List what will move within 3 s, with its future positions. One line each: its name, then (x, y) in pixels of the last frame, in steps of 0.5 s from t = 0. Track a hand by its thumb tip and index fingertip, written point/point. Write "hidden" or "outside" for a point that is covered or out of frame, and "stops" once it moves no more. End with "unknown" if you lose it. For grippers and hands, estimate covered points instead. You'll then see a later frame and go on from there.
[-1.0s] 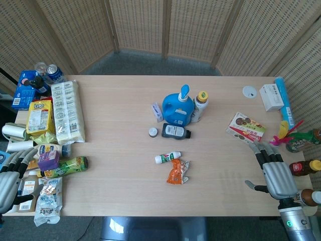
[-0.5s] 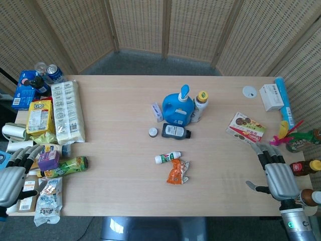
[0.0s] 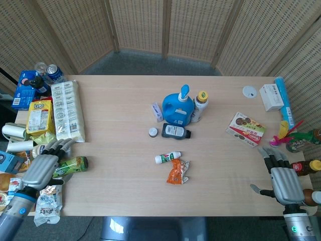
small white bottle with green label: (168, 157) (168, 157) (168, 157) (168, 157) (168, 157) (167, 155) (165, 151)
left robot hand: (72, 174)/(75, 140) (116, 167)/(123, 138) (144, 166)/(153, 140) (160, 166)/(167, 142) (167, 165)/(171, 146) (167, 160)/(168, 145) (164, 157)/(165, 142)
right robot hand: (251, 185)/(258, 148) (262, 188)/(273, 152) (272, 189)/(286, 153) (281, 193)/(300, 157) (290, 196)/(312, 161) stops

